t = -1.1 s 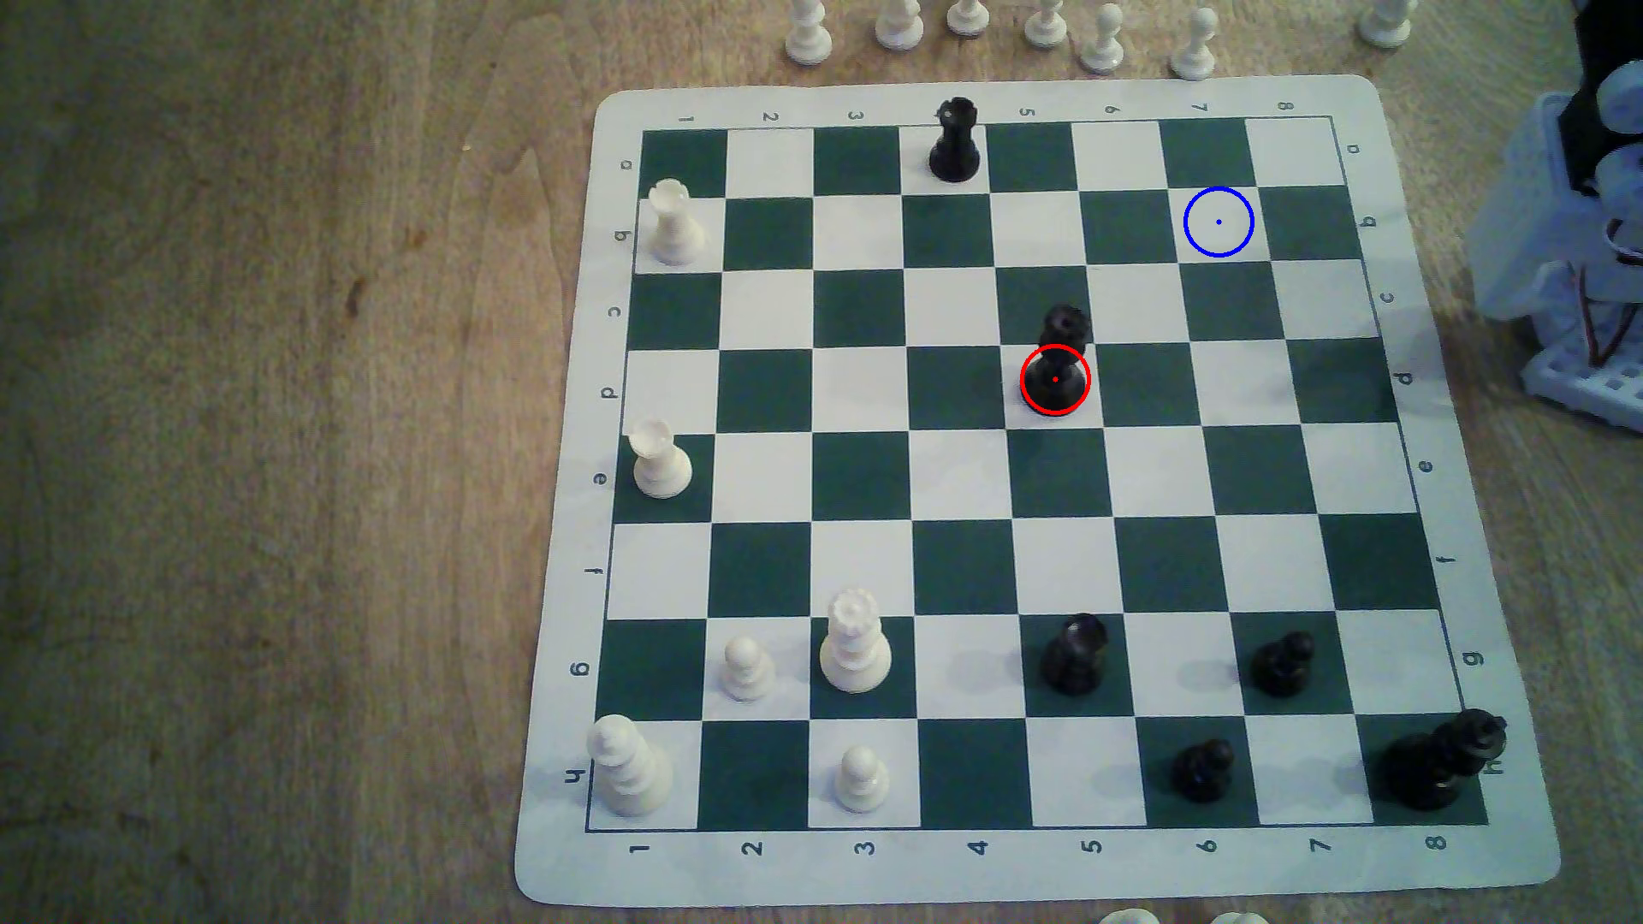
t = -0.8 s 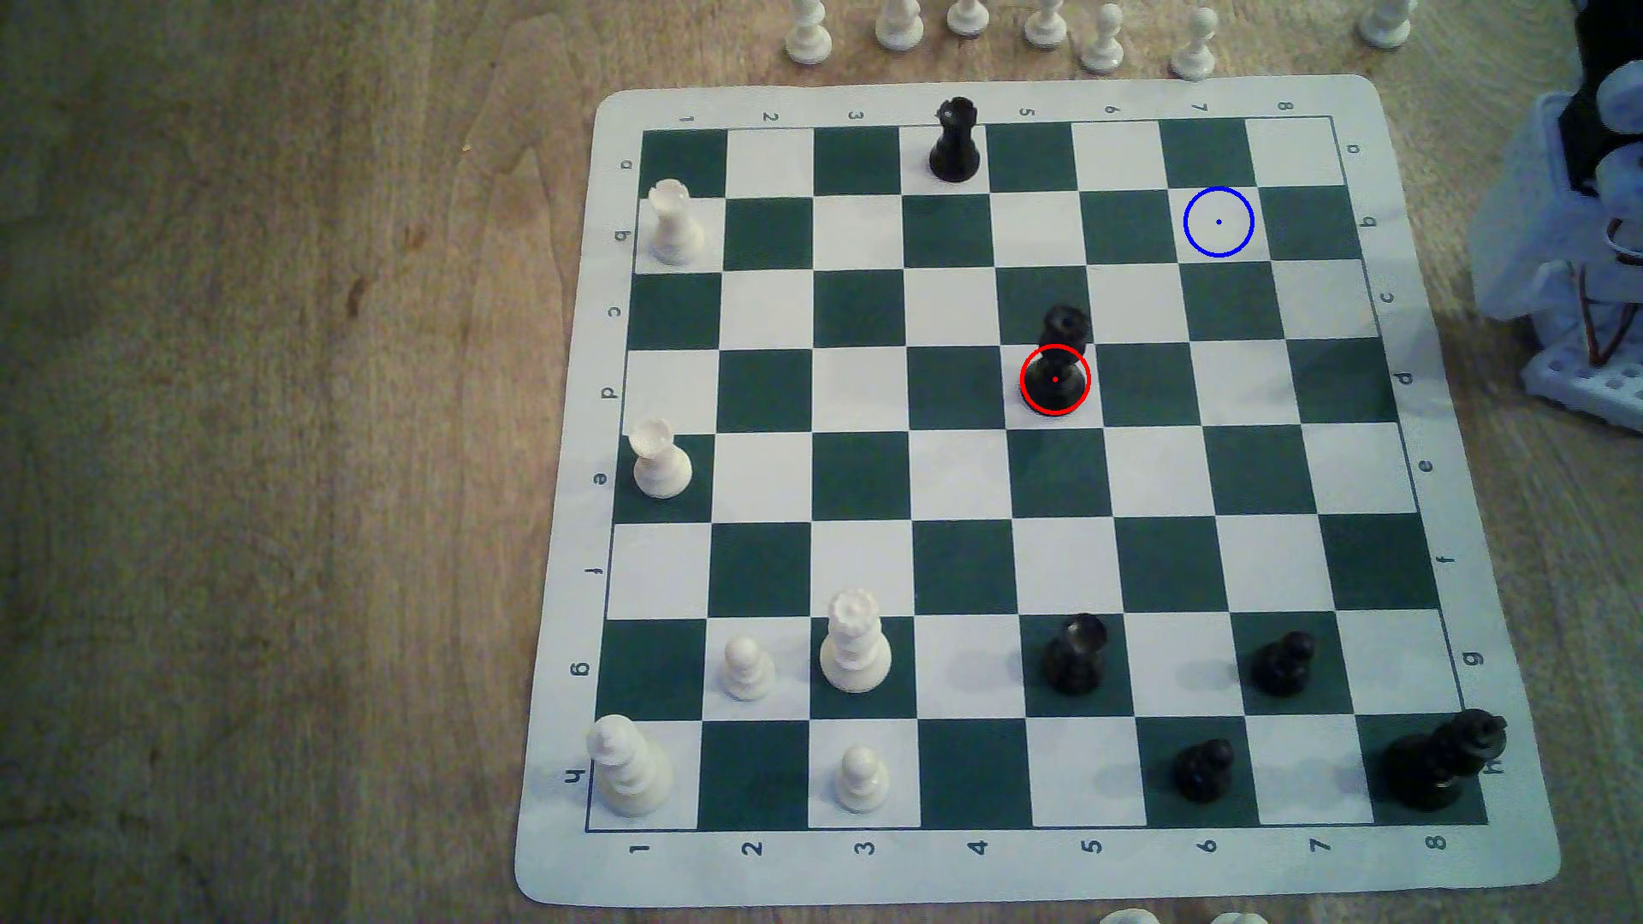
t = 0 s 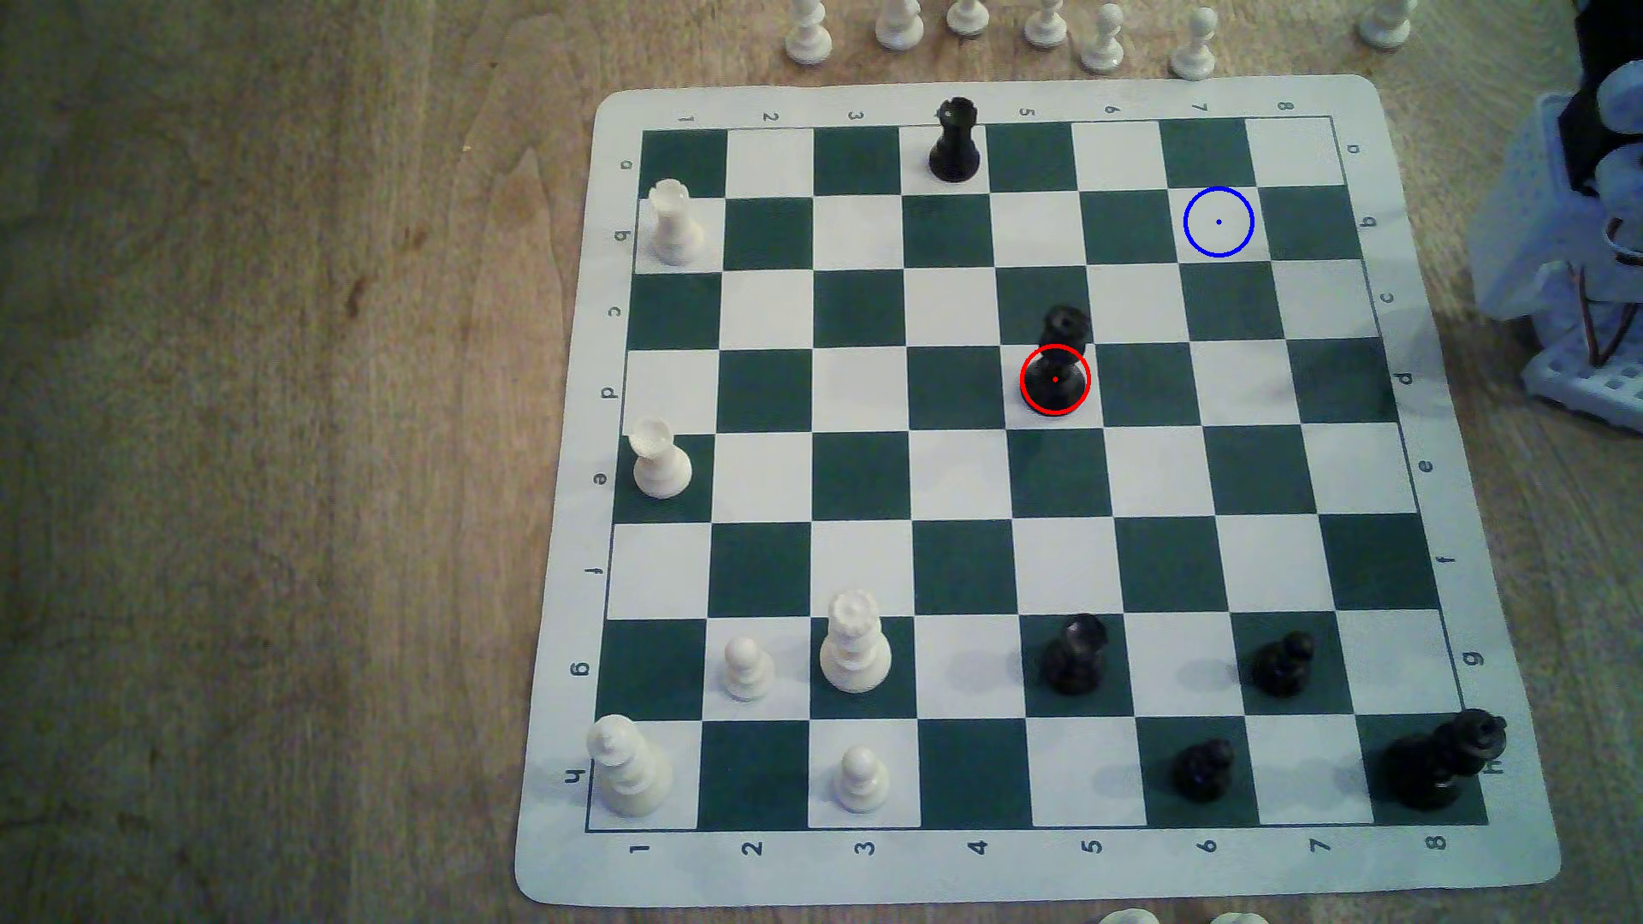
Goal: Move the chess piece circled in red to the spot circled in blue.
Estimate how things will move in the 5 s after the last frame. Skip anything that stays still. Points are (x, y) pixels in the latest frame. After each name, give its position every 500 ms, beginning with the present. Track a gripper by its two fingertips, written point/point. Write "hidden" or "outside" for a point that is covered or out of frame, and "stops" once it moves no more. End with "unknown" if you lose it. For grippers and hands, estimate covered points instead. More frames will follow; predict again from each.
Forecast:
black chess queen: (1058, 362) (1058, 362) (1058, 362) (1058, 362) (1058, 362) (1058, 362) (1058, 362) (1076, 329) (1142, 241) (1195, 181) (1211, 176)
gripper: outside outside (1075, 72)/(1077, 86) (1126, 284)/(1154, 363) (1075, 339)/(1093, 402) (1047, 369)/(1063, 431) (1046, 387)/(1059, 435) (1045, 385)/(1051, 408) (1122, 244)/(1125, 266) (1183, 178)/(1182, 199) (1178, 183)/(1177, 204)

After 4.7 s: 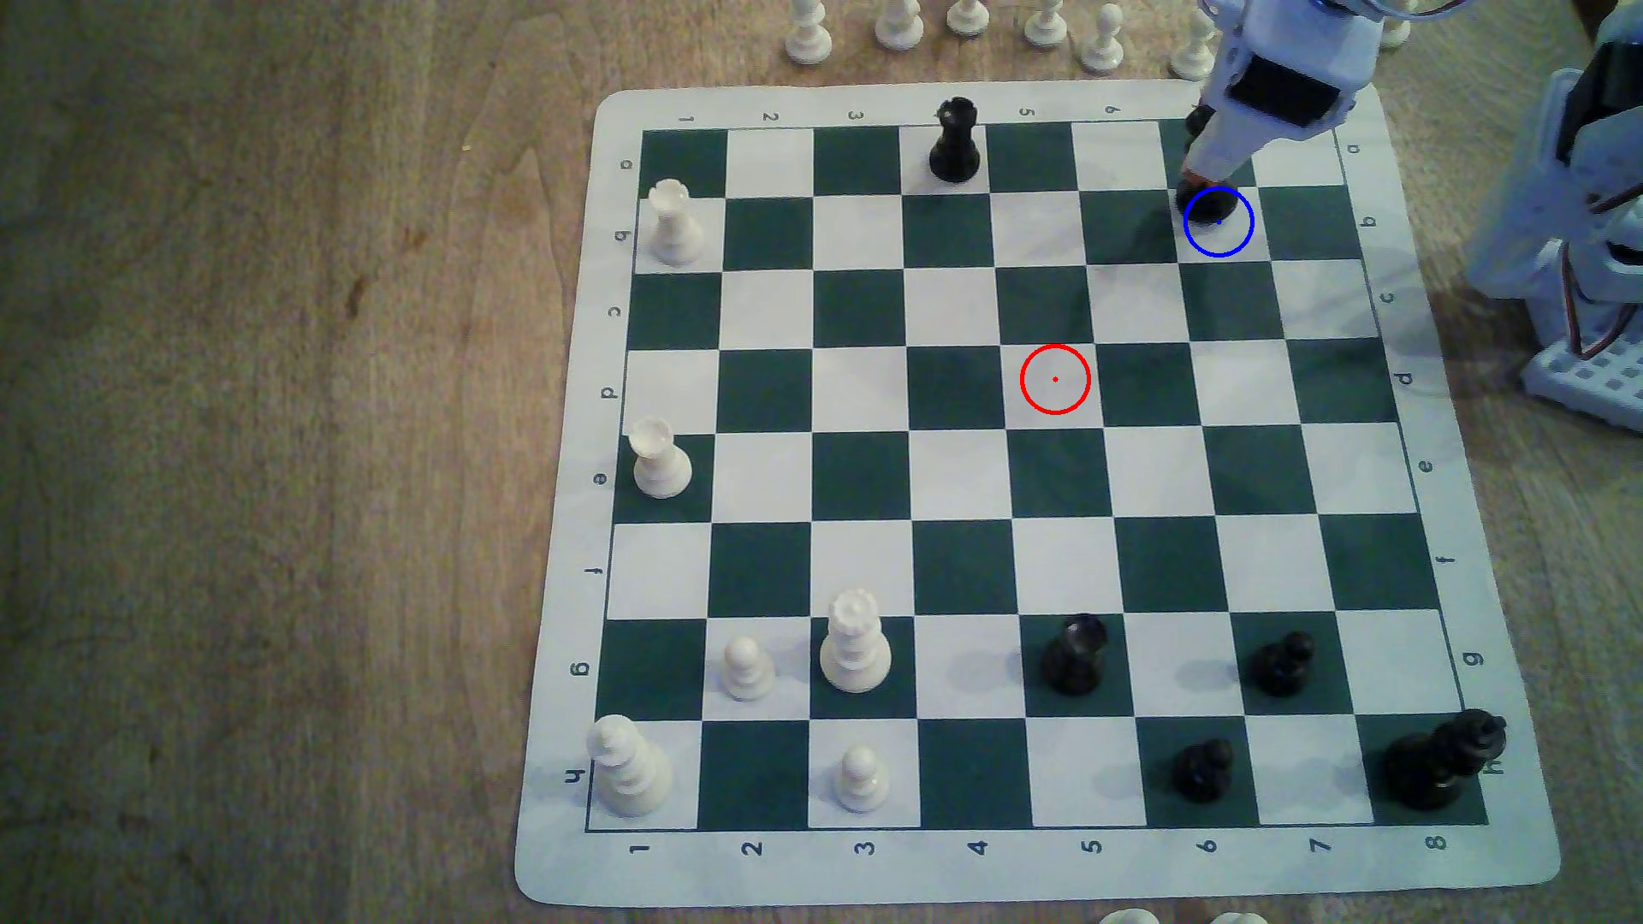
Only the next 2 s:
gripper: (1177, 176)/(1176, 197) (1193, 187)/(1193, 208) (1182, 189)/(1181, 210) (1176, 193)/(1176, 214) (1184, 200)/(1184, 235)

